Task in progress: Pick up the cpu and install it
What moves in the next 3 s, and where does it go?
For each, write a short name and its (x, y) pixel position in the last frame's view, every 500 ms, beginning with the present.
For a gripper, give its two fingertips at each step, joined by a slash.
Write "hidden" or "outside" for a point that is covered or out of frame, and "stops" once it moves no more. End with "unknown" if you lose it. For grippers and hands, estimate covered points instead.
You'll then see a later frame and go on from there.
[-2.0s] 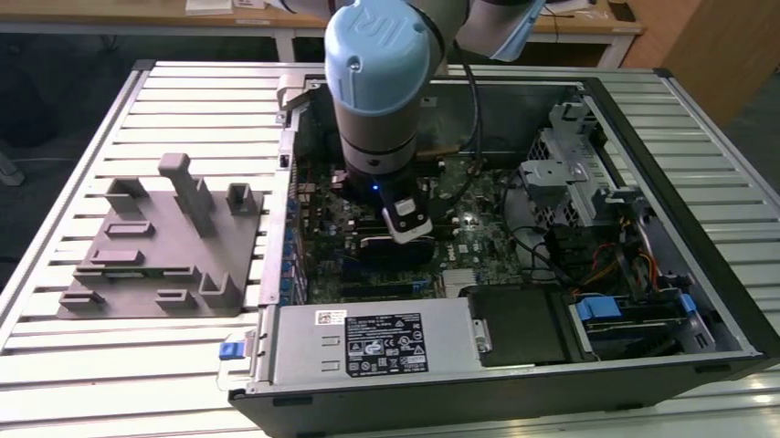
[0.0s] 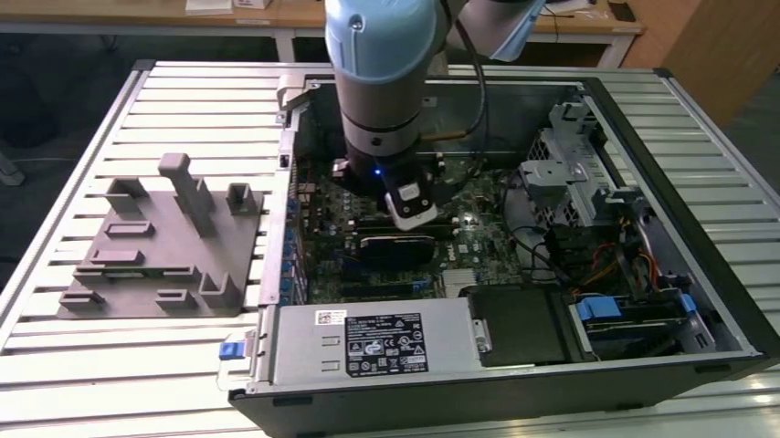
gripper: (384, 210)/(384, 210) (390, 211)/(389, 211) (393, 207)/(393, 207) (396, 204)/(396, 204) (400, 203)/(399, 203) (404, 201)/(403, 201) (407, 197)/(407, 197)

